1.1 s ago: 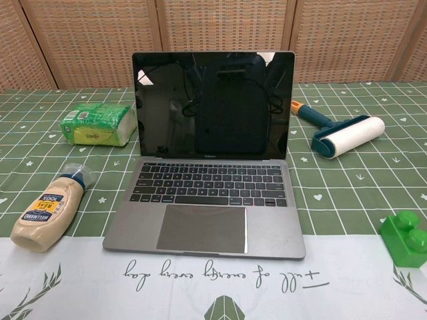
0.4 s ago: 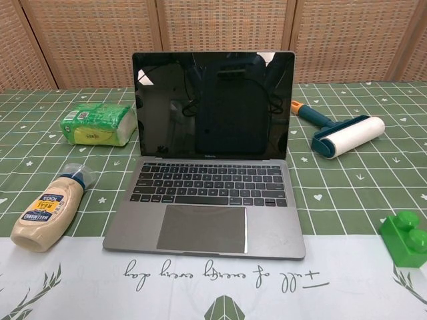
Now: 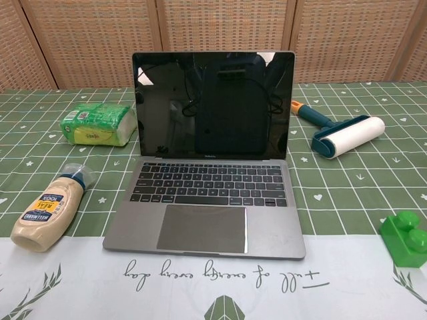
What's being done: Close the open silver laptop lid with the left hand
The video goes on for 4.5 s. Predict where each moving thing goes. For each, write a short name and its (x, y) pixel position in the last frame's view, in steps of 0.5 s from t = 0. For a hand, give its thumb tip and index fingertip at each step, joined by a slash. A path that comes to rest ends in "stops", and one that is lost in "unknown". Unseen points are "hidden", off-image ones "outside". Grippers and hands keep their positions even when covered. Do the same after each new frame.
silver laptop: (209, 158) (209, 158) (209, 158) (209, 158) (209, 158) (209, 165) (209, 192) (208, 205) (208, 208) (208, 209)
left five-fingered robot hand: outside (67, 25)/(115, 23) (165, 21)/(195, 30) (203, 35)/(223, 49) (208, 36)/(223, 52) (208, 48)/(221, 71) (185, 97)/(197, 128) (174, 154)/(182, 188) (172, 183)/(177, 214) (162, 183)/(198, 150)

